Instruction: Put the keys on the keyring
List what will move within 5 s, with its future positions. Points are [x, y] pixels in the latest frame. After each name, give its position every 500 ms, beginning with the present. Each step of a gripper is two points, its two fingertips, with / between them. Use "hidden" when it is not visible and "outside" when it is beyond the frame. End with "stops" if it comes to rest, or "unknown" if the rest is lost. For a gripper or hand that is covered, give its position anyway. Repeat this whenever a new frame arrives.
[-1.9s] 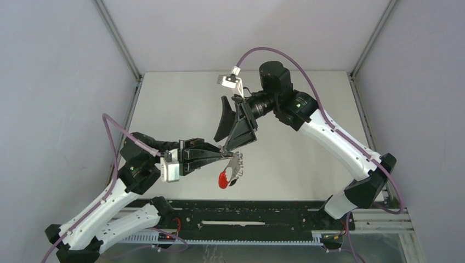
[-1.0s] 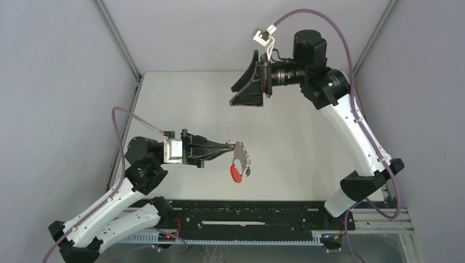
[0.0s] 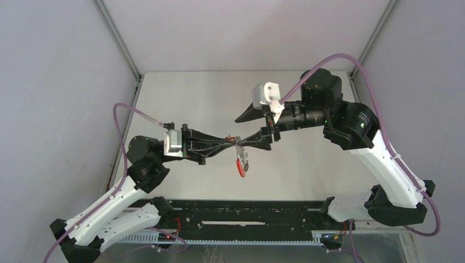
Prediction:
metal keyring holder with red handle: [241, 157] [241, 155] [241, 155] [241, 154] [241, 154] [241, 153] [242, 157] [243, 161] [234, 169] stops
key with red tag: [231, 138] [230, 137] [231, 137] [232, 137] [231, 137] [230, 135] [232, 140] [233, 145] [230, 155] stops
key with black tag: [246, 166] [247, 164] [245, 163] [243, 162] [244, 162] [244, 160] [247, 166] [250, 172] [233, 174] [246, 180] [243, 177]
robot's left gripper: [235, 141]/[235, 141] [235, 140]/[235, 140] [236, 140]/[236, 140] [236, 139]/[236, 139] [236, 139]/[236, 139] [236, 138]/[236, 138] [231, 135]/[234, 149] [227, 133]/[231, 149] [231, 152]/[231, 160] [227, 145]/[227, 145] [228, 138]/[230, 158]
robot's right gripper: [237, 143]/[236, 121] [236, 148]/[233, 128] [237, 144]/[236, 130] [234, 144]/[233, 133] [234, 141]/[234, 135] [233, 137]/[233, 137] [236, 133]/[236, 133] [236, 144]/[236, 144] [233, 152]/[233, 152] stops

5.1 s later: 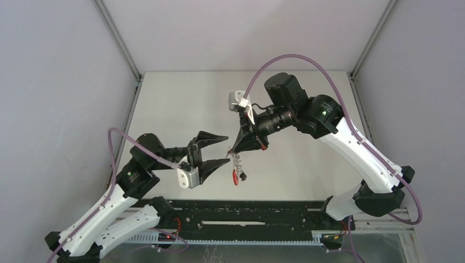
metal keyring holder with red handle: [236, 168] [238, 172] [230, 171] [235, 161] [233, 159] [234, 162] [237, 165] [237, 167] [232, 164] [233, 163] [234, 161]
key with red tag: [230, 152] [230, 155] [230, 148] [229, 144] [236, 144] [236, 148] [233, 151] [232, 149] stops
key with black tag: [243, 176] [241, 179] [224, 182] [240, 170] [229, 173] [229, 177] [243, 165] [241, 177] [232, 173] [236, 171] [241, 168]
robot's left gripper: [229, 139]/[231, 159] [231, 152]/[231, 158] [229, 150]/[229, 150] [229, 150]/[229, 151] [229, 146]/[230, 157] [228, 136]/[231, 153] [232, 148]/[232, 153] [231, 149]/[231, 149] [230, 147]/[230, 147] [230, 150]/[230, 150] [226, 134]/[231, 151]
robot's right gripper: [233, 150]/[233, 150] [232, 155]/[232, 155] [232, 153]/[232, 153] [233, 146]/[233, 146] [238, 134]/[238, 134] [236, 145]/[236, 145] [234, 150]/[234, 150] [234, 149]/[234, 149] [233, 144]/[233, 144] stops

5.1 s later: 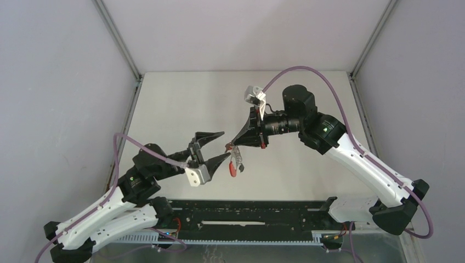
key with red tag: [228, 148] [225, 148] [226, 142] [226, 141] [227, 147] [235, 142] [238, 146] [236, 147] stops
key with black tag: [241, 168] [228, 173] [230, 171] [241, 168] [242, 167] [237, 164] [243, 166] [243, 165] [241, 168] stops
robot's left gripper: [226, 134]/[231, 152] [230, 146]/[232, 155] [228, 142]/[228, 142] [226, 140]/[226, 140] [227, 145]/[227, 146] [229, 146]/[230, 155] [220, 129]/[227, 150] [232, 135]/[234, 149] [234, 144]/[234, 151] stops
robot's right gripper: [233, 142]/[233, 142] [233, 147]/[233, 147] [234, 144]/[234, 144] [235, 138]/[235, 138] [234, 139]/[234, 139] [237, 131]/[237, 131] [242, 138]/[242, 138] [241, 140]/[241, 140] [238, 143]/[238, 143] stops

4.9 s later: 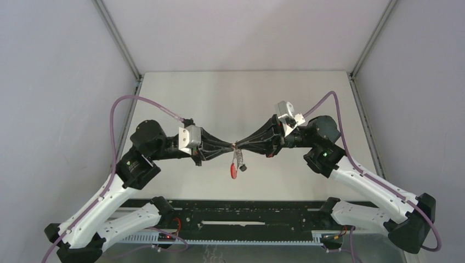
metal keyring holder with red handle: [236, 162] [233, 165] [236, 164] [234, 162] [229, 162] [228, 164] [230, 164] [227, 164] [228, 167] [234, 160] [227, 163]
key with red tag: [234, 147] [230, 152] [232, 154] [231, 154] [227, 154] [225, 156] [224, 156] [227, 156] [226, 158] [227, 152] [223, 153]
key with black tag: [243, 167] [234, 174] [240, 171] [237, 171] [229, 172] [232, 173] [237, 172] [231, 173] [228, 174] [238, 166] [224, 177]
robot's left gripper: [233, 146]/[233, 147] [231, 143]/[232, 153] [232, 147]/[232, 147] [232, 148]/[232, 148] [228, 146]/[228, 146] [226, 149]/[226, 149] [226, 149]/[226, 149] [223, 142]/[223, 152] [223, 137]/[224, 152] [225, 146]/[226, 153] [227, 145]/[227, 147]
robot's right gripper: [235, 145]/[235, 145] [235, 146]/[235, 146] [234, 147]/[234, 147] [238, 145]/[237, 135] [234, 153]/[234, 146] [232, 152]/[232, 146] [228, 150]/[228, 150] [232, 147]/[232, 147] [230, 149]/[230, 149] [230, 144]/[230, 144] [226, 144]/[226, 144]

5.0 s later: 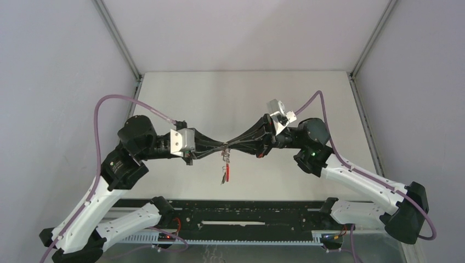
key with black tag: [224, 177] [232, 169] [239, 161] [226, 178] [225, 174] [229, 167] [236, 164] [222, 174] [229, 177] [227, 175] [232, 183]
robot's left gripper: [227, 146]/[227, 147] [228, 149]/[228, 149] [228, 148]/[228, 148] [226, 151]/[226, 151] [226, 151]/[226, 151] [225, 148]/[225, 152] [217, 148]/[219, 164] [224, 145]/[226, 155] [225, 153]/[225, 154] [225, 146]/[227, 162] [228, 156]/[228, 172]
robot's right gripper: [226, 144]/[226, 144] [231, 144]/[230, 134] [230, 150]/[229, 143] [229, 150]/[229, 146] [228, 149]/[228, 149] [226, 151]/[226, 151] [227, 147]/[227, 147] [226, 146]/[226, 146] [225, 146]/[225, 146] [226, 147]/[226, 147] [226, 151]/[226, 151]

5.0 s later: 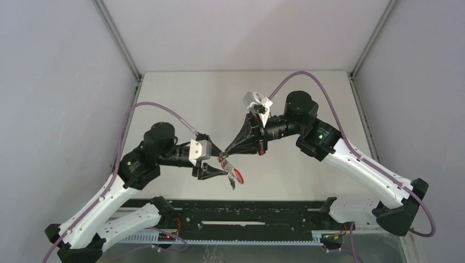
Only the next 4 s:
metal keyring holder with red handle: [232, 170] [233, 167] [233, 151] [231, 149] [233, 153] [237, 152] [243, 144] stops
key with red tag: [222, 159] [222, 157] [221, 140] [222, 144] [221, 146] [223, 140] [230, 126] stops
key with black tag: [232, 184] [230, 190] [228, 178] [231, 179] [232, 176] [235, 175] [244, 166] stops
robot's left gripper: [228, 157]/[228, 172] [231, 166]/[231, 166] [231, 151]/[231, 152] [225, 135]/[231, 156] [170, 119]/[190, 133] [151, 123]/[174, 131] [154, 127]/[175, 131] [161, 129]/[180, 131] [157, 132]/[177, 132]
robot's right gripper: [225, 152]/[225, 152] [229, 155]/[226, 134] [246, 157]/[245, 139] [237, 146]/[237, 146] [235, 152]/[235, 152] [245, 147]/[245, 147] [254, 139]/[268, 138] [310, 123]/[329, 128] [310, 132]/[329, 135]

